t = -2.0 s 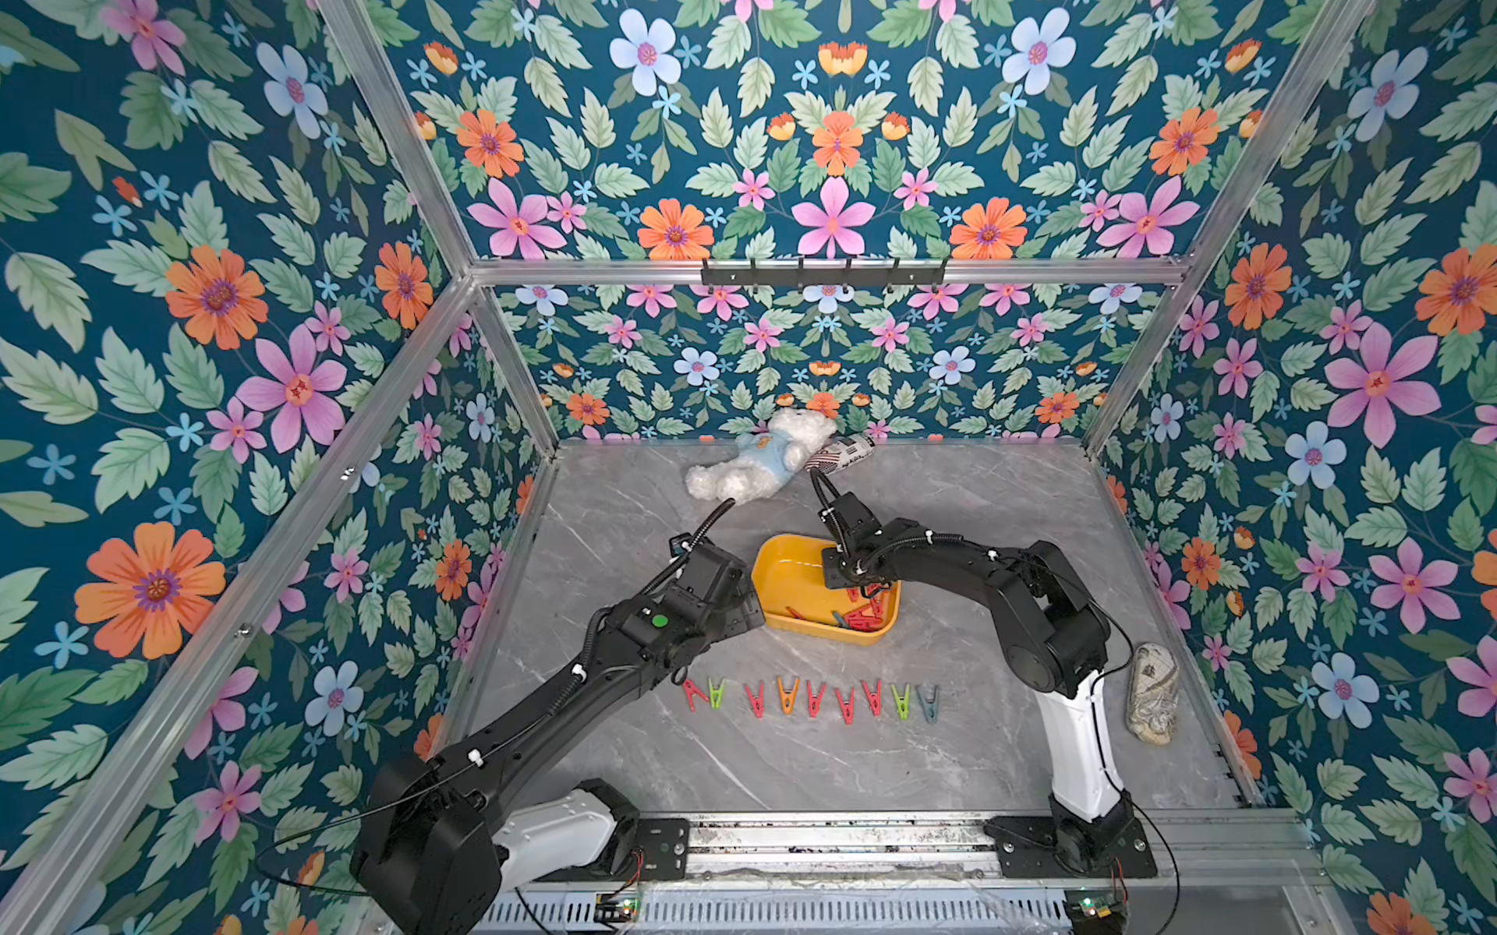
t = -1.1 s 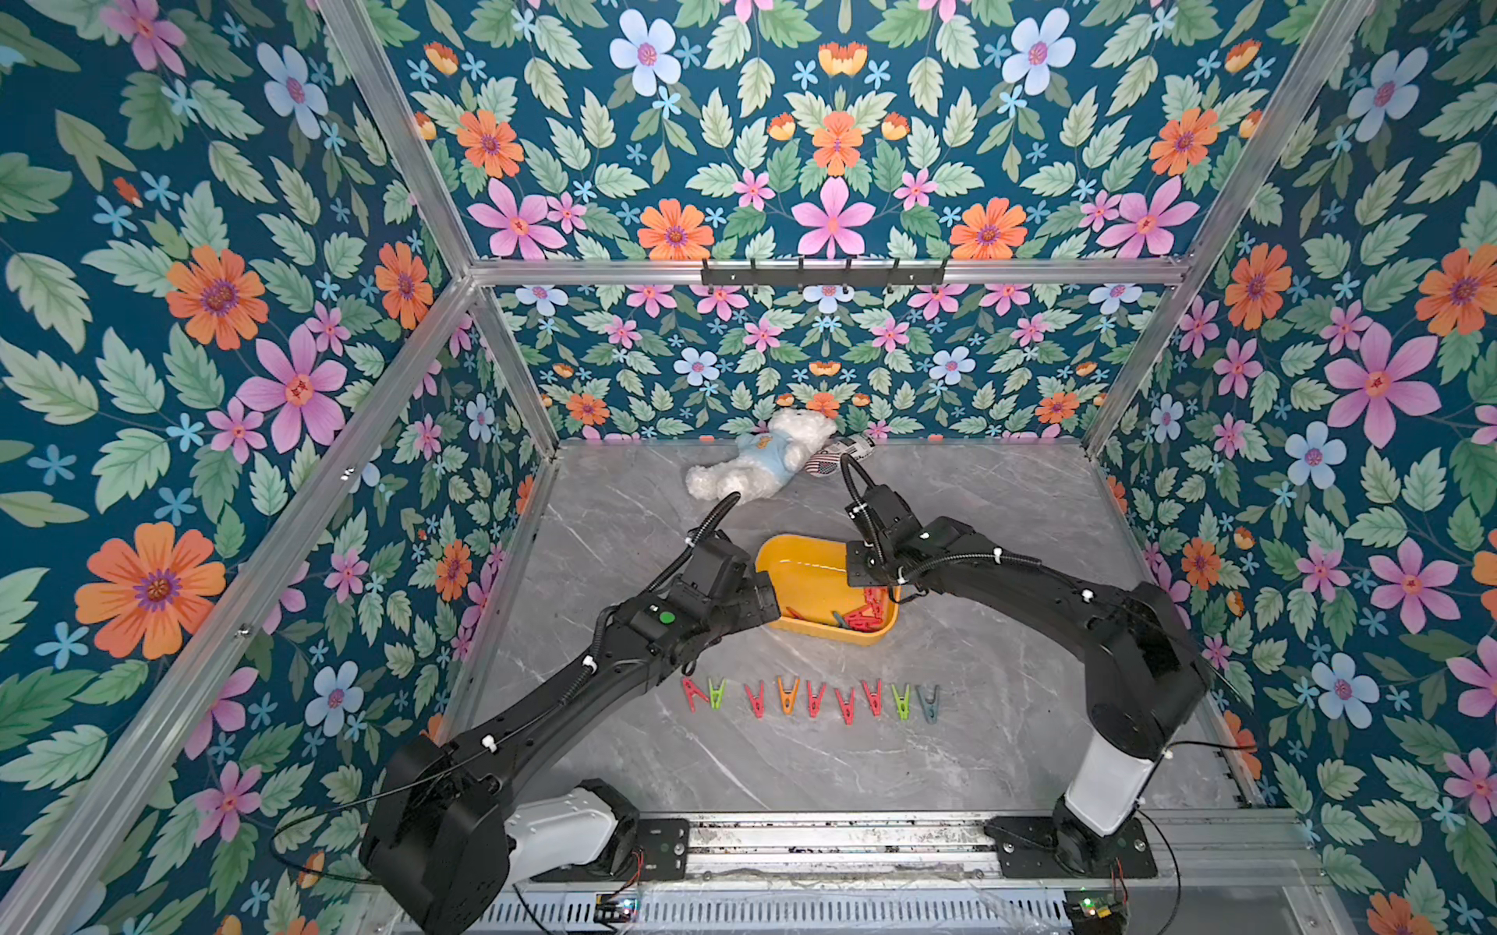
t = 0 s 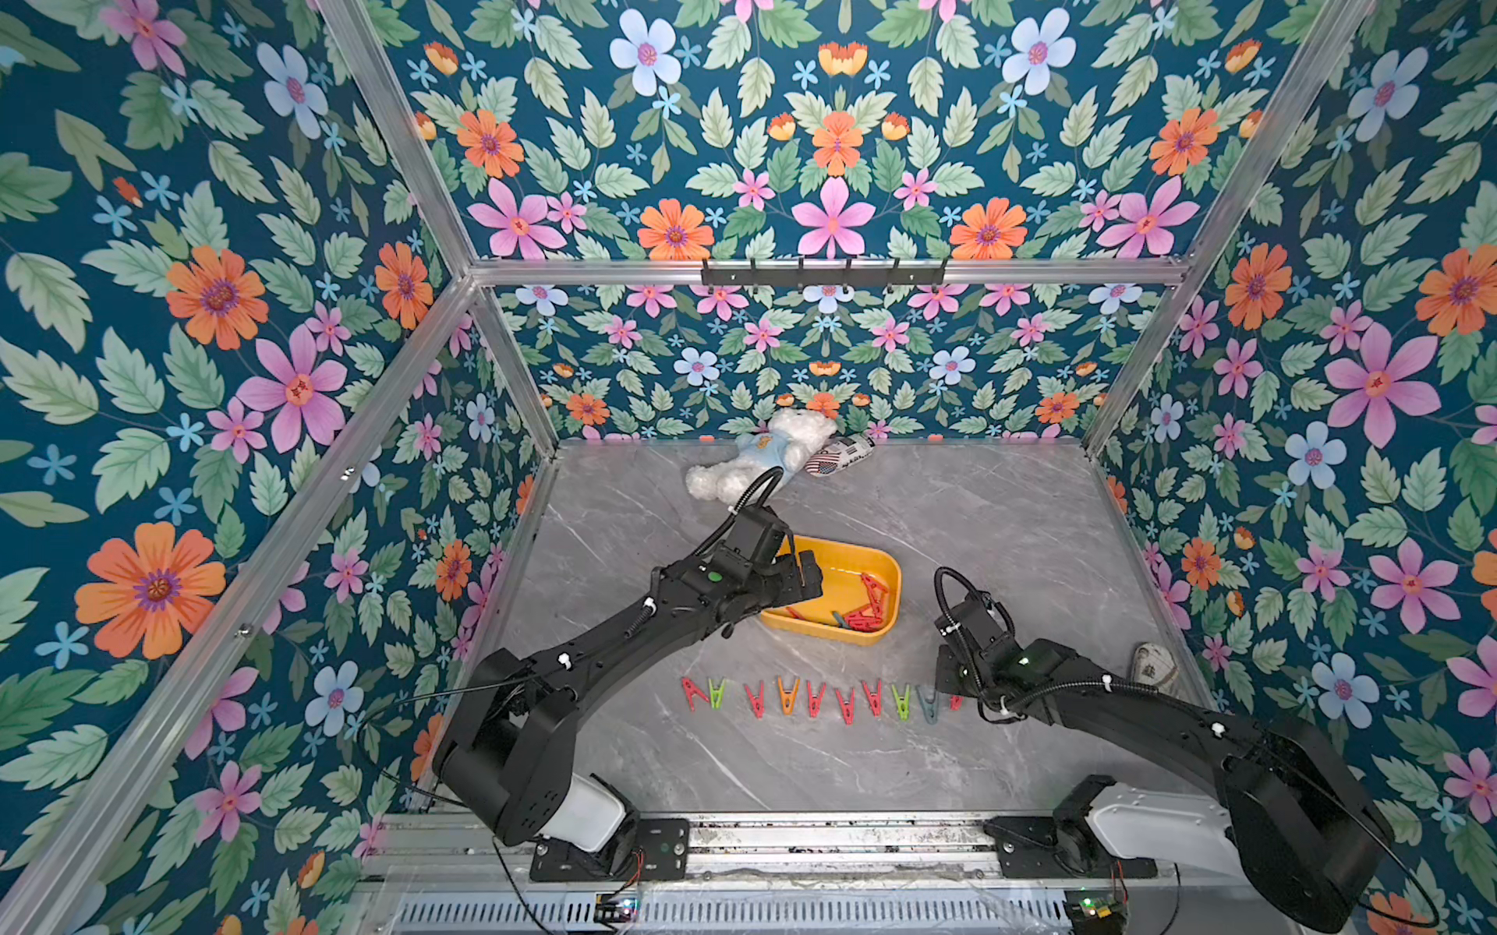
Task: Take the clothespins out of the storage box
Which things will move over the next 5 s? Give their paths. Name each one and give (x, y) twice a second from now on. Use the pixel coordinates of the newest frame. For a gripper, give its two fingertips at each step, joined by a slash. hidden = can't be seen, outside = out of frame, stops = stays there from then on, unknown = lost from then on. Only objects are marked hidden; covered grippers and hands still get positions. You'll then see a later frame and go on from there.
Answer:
robot's left gripper: (767, 589)/(820, 575) (769, 589)/(821, 576) (787, 582)/(834, 572) (817, 583)/(851, 577) (843, 587)/(868, 583) (856, 593)/(878, 591) (832, 598)/(850, 596) stops
robot's right gripper: (950, 671)/(951, 671) (947, 683)/(948, 683) (931, 656)/(949, 660) (924, 613)/(964, 622) (931, 601)/(982, 615) stops

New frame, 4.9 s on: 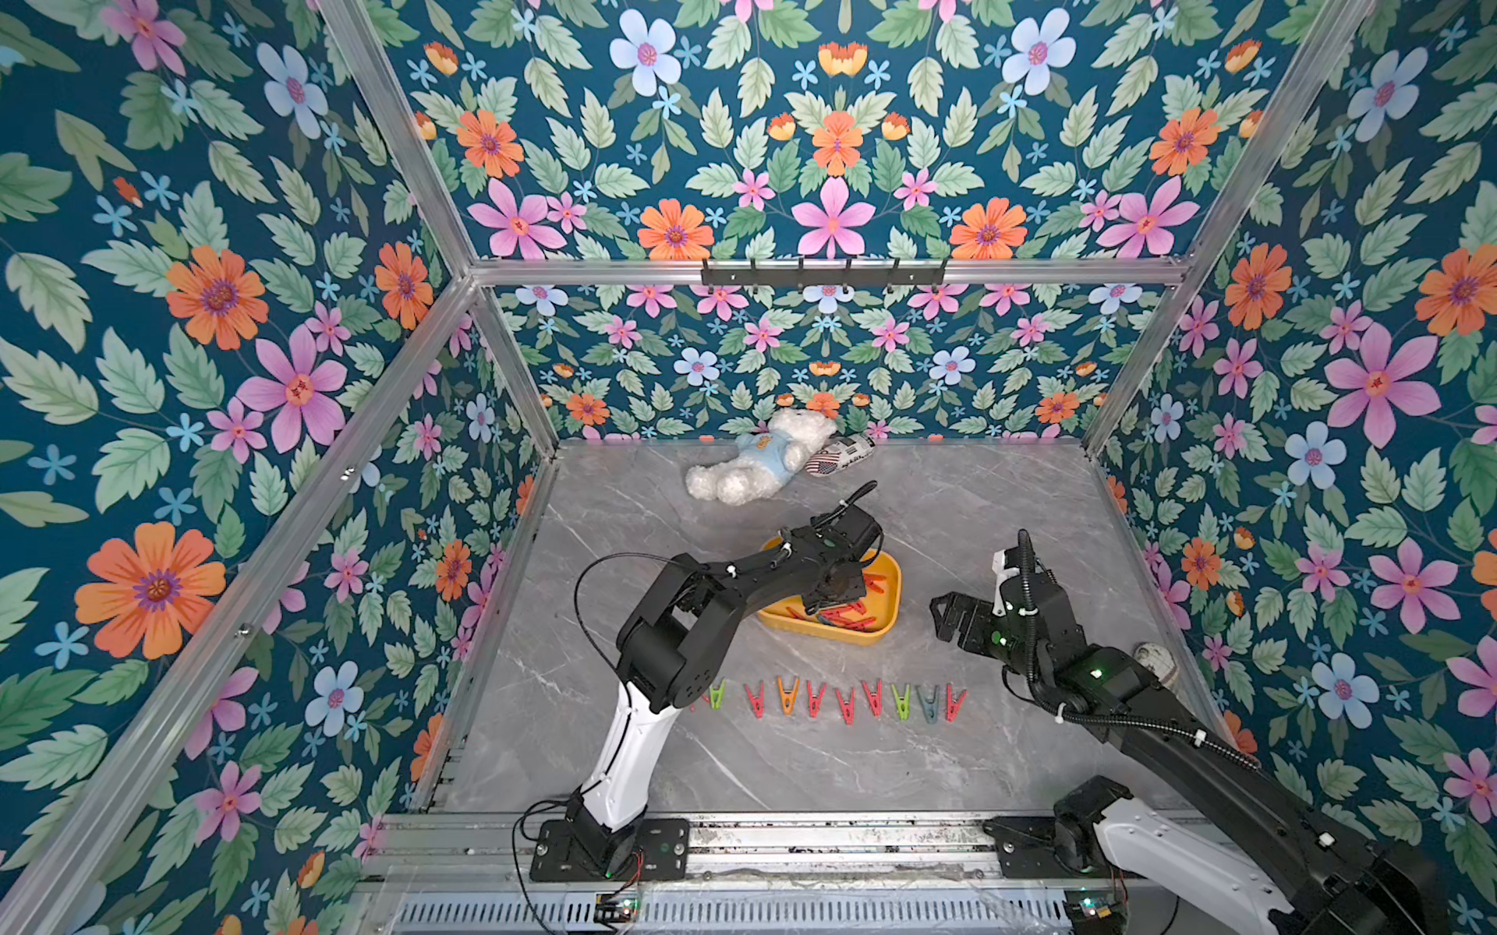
red clothespin: (847, 610) (847, 610) (847, 608) (843, 608) (837, 608) (833, 608) (800, 601) (751, 617) (687, 670) (667, 693) (669, 691)
robot's left gripper: (829, 595)/(845, 591) (842, 593)/(847, 591) (838, 587)/(839, 587) (829, 590)/(837, 587) (842, 602)/(854, 597) (849, 597)/(850, 596) (814, 575)/(815, 574) (733, 594)/(734, 593) (665, 653)/(667, 652) (652, 685)/(653, 684) (652, 679)/(663, 673)
robot's right gripper: (932, 603)/(983, 618) (935, 605)/(985, 620) (935, 604)/(985, 620) (925, 598)/(973, 612) (925, 600)/(973, 615) (925, 601)/(973, 616) (904, 593)/(951, 605) (844, 589)/(890, 592) (799, 590)/(844, 589) (788, 590)/(834, 587) (801, 586)/(850, 585)

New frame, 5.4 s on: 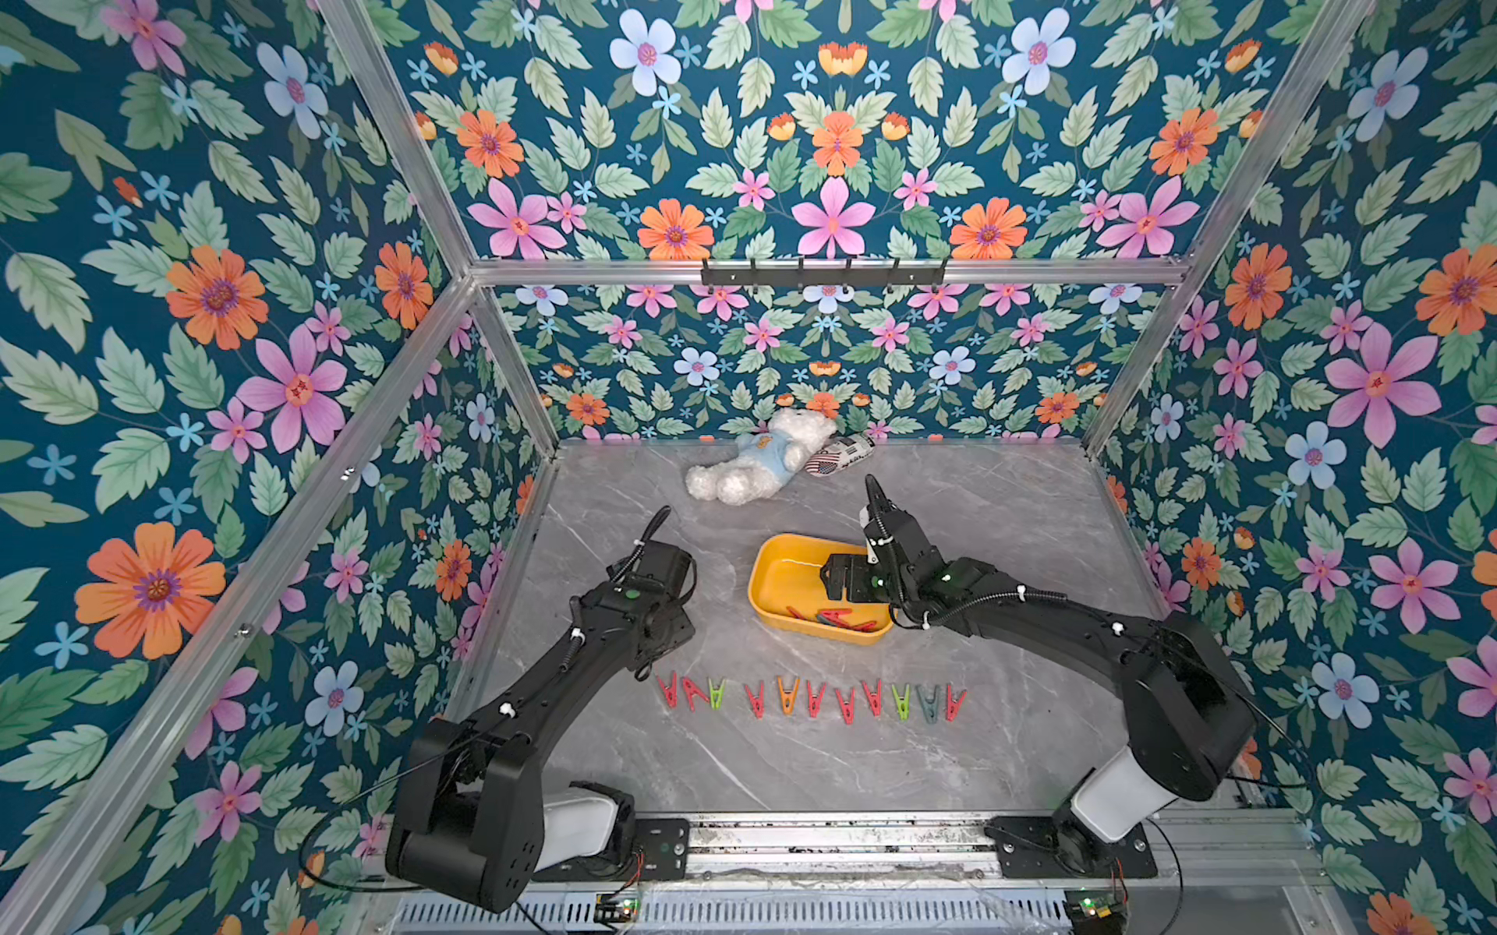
robot's left gripper: (647, 648)/(673, 632) (651, 629)/(696, 600) (653, 620)/(703, 587) (654, 621)/(704, 588) (667, 612)/(717, 580) stops
robot's right gripper: (821, 573)/(869, 574) (823, 578)/(874, 575) (824, 581)/(872, 575) (798, 584)/(845, 580) (833, 576)/(870, 583) (853, 576)/(877, 589) (851, 565)/(871, 578) stops

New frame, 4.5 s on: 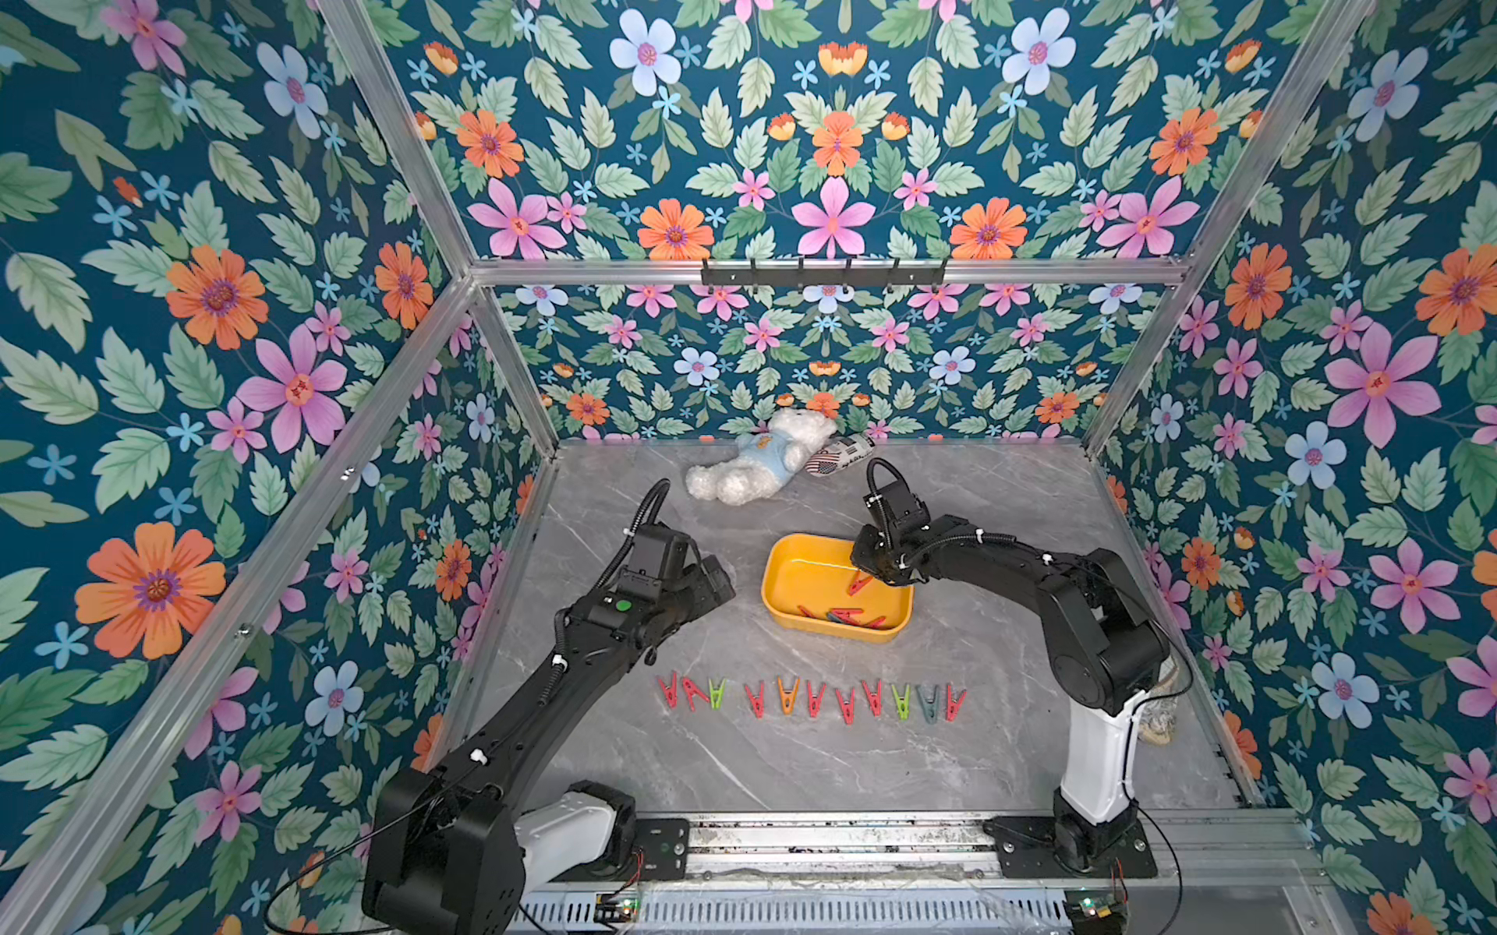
red clothespin: (858, 582) (856, 583) (854, 590) (853, 592) (852, 592) (863, 577) (912, 598) (962, 661) (982, 698) stops
robot's left gripper: (676, 607)/(727, 578) (676, 609)/(726, 581) (676, 611)/(726, 583) (678, 610)/(728, 583) (678, 610)/(729, 583) (683, 607)/(733, 580) (741, 585)/(792, 570) (776, 578)/(827, 569) (776, 581)/(828, 572) (771, 581)/(823, 571) (751, 571)/(792, 563)
robot's right gripper: (856, 559)/(863, 563) (849, 564)/(856, 567) (846, 567)/(853, 570) (855, 571)/(864, 574) (854, 581)/(856, 582) (860, 557)/(861, 558) (918, 581)/(919, 582) (971, 653)/(972, 654) (989, 688)/(990, 689) (982, 678)/(993, 683) (949, 606)/(978, 622)

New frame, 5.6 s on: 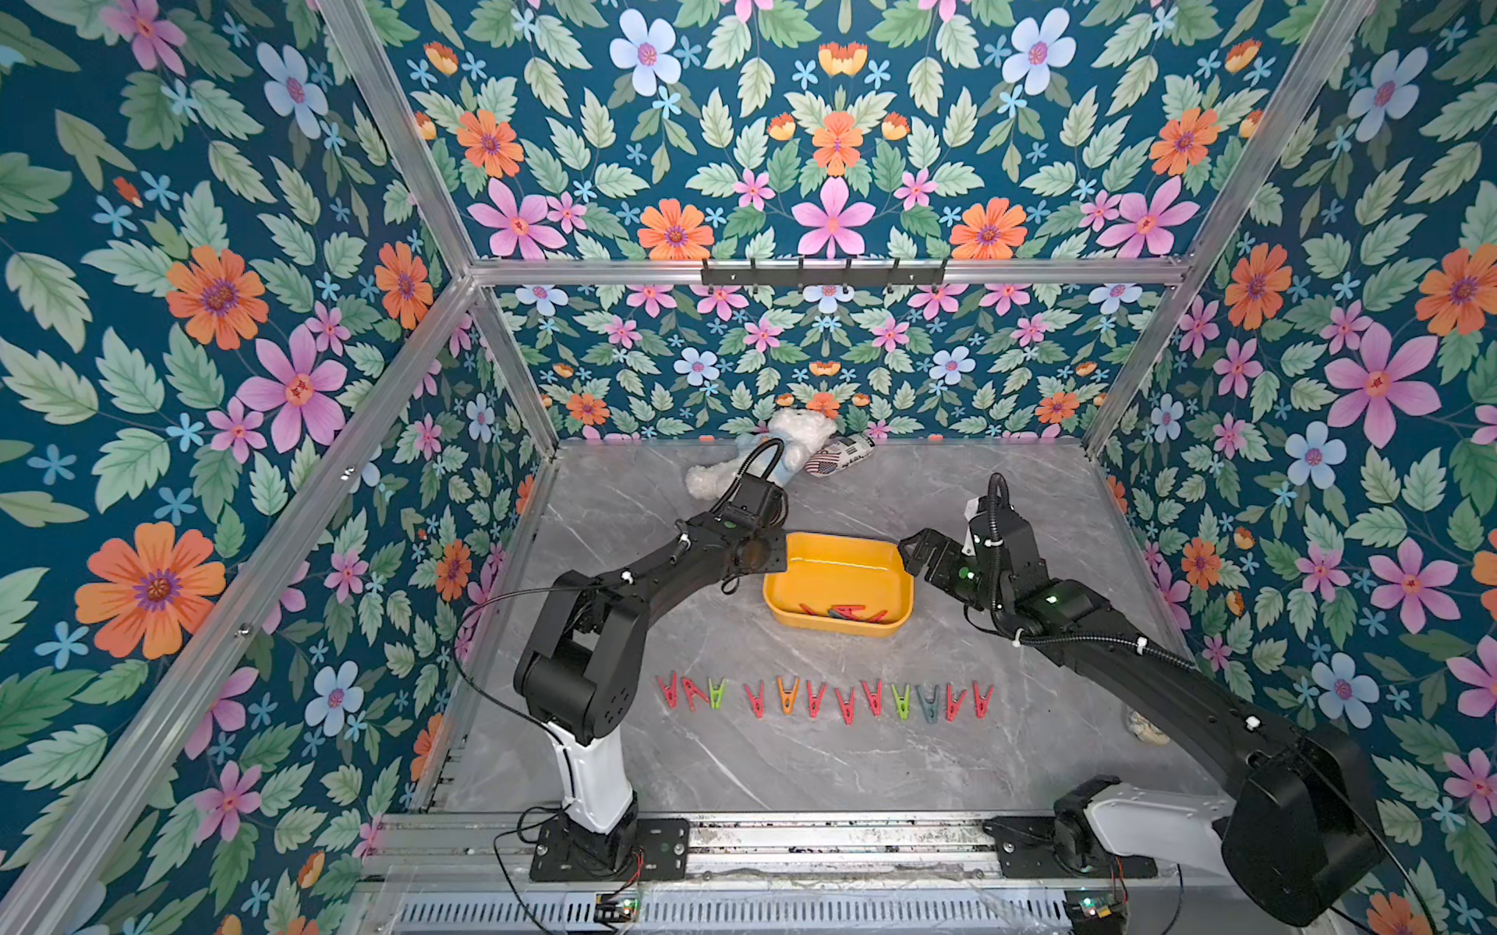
red clothespin: (872, 617) (870, 615) (868, 608) (846, 595) (824, 581) (802, 568) stops
red clothespin: (809, 610) (807, 610) (814, 610) (803, 600) (792, 590) (781, 580) (777, 582) (774, 584) (779, 584) hidden hidden
gray clothespin: (840, 612) (837, 610) (842, 608) (826, 598) (811, 589) (795, 580) (795, 580) (795, 582) (795, 582) hidden hidden
robot's left gripper: (754, 555)/(781, 554) (768, 566)/(772, 566) (769, 574)/(772, 573) (778, 599)/(780, 597) (767, 581)/(770, 580) (751, 581)/(761, 580) (741, 560)/(770, 556) (775, 566)/(791, 567) (772, 578)/(788, 580) (783, 583)/(796, 586) (770, 582)/(783, 585)
robot's right gripper: (901, 543)/(944, 568) (898, 548)/(940, 573) (897, 546)/(938, 571) (901, 543)/(942, 568) (899, 545)/(939, 570) (862, 546)/(907, 565) (831, 547)/(878, 560) (825, 552)/(873, 564) (837, 557)/(885, 570) stops

